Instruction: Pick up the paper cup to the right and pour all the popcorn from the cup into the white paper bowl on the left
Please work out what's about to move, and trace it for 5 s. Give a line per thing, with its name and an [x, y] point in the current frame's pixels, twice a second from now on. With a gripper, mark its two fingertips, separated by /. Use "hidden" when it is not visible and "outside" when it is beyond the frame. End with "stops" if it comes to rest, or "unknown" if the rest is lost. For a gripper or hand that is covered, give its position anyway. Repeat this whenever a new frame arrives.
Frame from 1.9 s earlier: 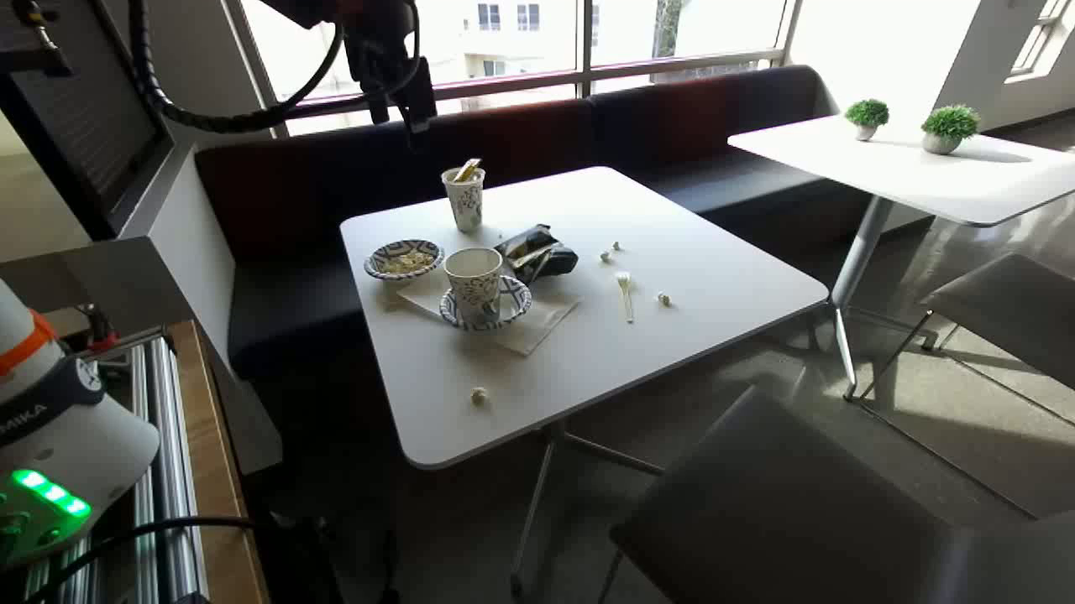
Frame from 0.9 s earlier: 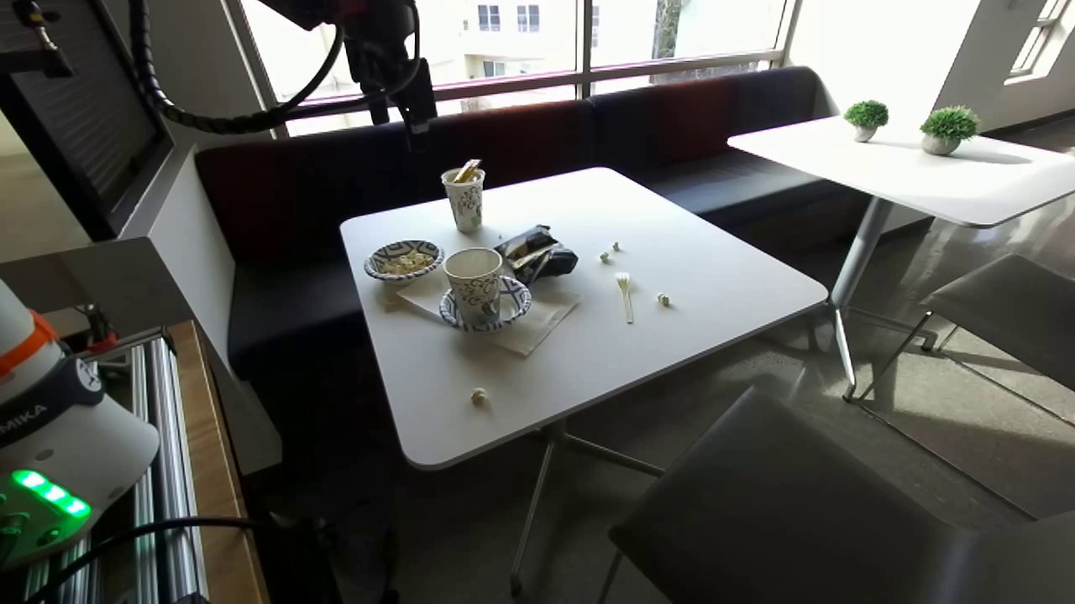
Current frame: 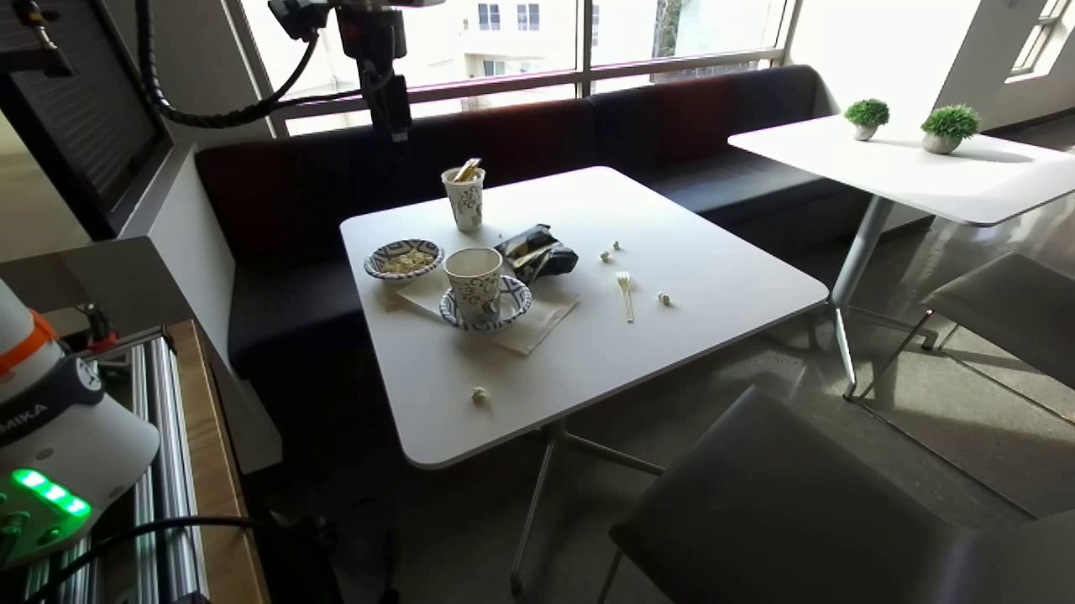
patterned paper cup: [475, 287] [475, 287] [475, 287] [476, 286] [480, 280] [469, 264] [424, 230] [375, 201] [356, 191] [362, 199] [376, 201]
gripper: [402, 158]/[384, 139] [437, 200]/[435, 184] [461, 244]/[459, 227] [471, 265]/[469, 255] [476, 260]/[476, 259] [477, 245]/[477, 245] [418, 206]/[417, 205] [361, 177]/[359, 176] [344, 170]/[343, 169] [355, 181]/[353, 179] [373, 186]/[372, 184]

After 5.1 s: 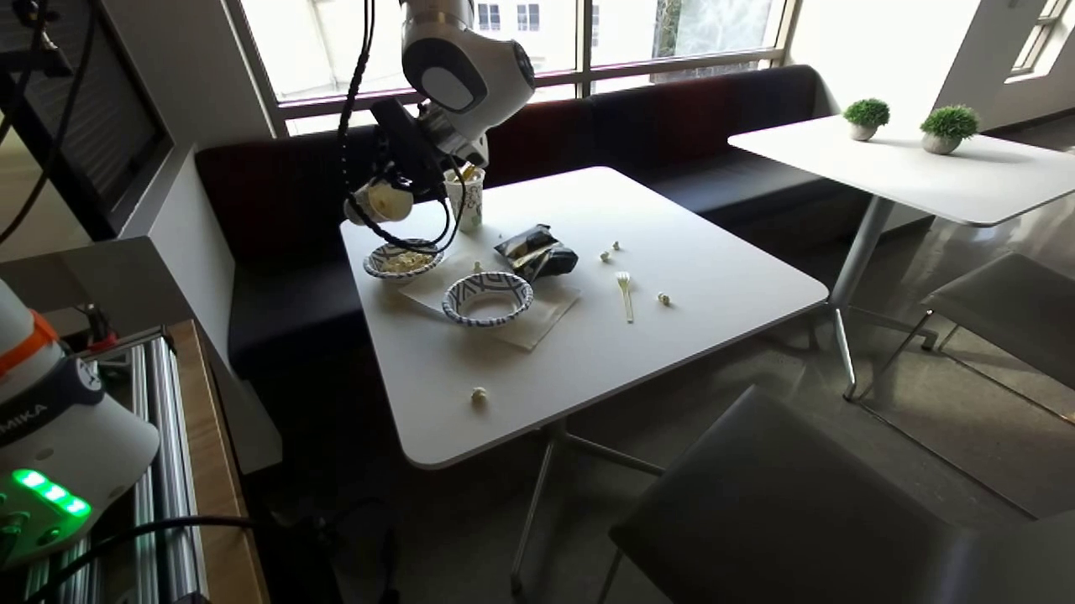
patterned paper cup: [378, 201] [379, 199] [374, 187] [368, 172] [370, 161] [374, 151] [376, 145] [375, 141] [377, 141] [395, 139] [433, 138]
gripper: [373, 186]/[371, 184] [374, 186]/[373, 184] [370, 172]/[369, 169] [367, 157]/[366, 155] [370, 147]/[369, 145] [381, 141]/[381, 138] [377, 133]/[377, 130] [382, 131]/[382, 129] [380, 132]/[380, 130] [398, 125]/[397, 123] [413, 117]/[412, 115]

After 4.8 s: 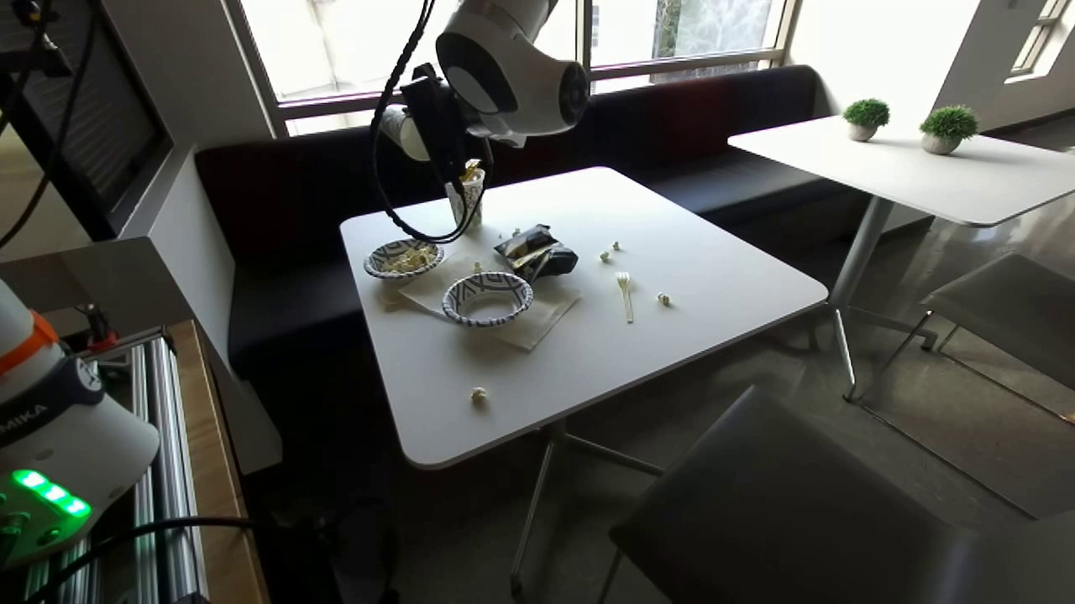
patterned paper cup: [413, 133] [462, 147] [511, 161] [551, 176] [573, 190] [594, 204] [575, 207] [574, 243] [579, 265] [585, 281] [588, 289]
gripper: [407, 115]/[406, 113] [437, 123]/[436, 121] [494, 140]/[492, 138] [533, 170]/[531, 169] [543, 166]/[541, 165] [581, 191]/[579, 191] [554, 190]/[552, 190] [554, 229]/[552, 229] [565, 253]/[563, 253] [572, 267]/[566, 266] [593, 240]/[560, 238]

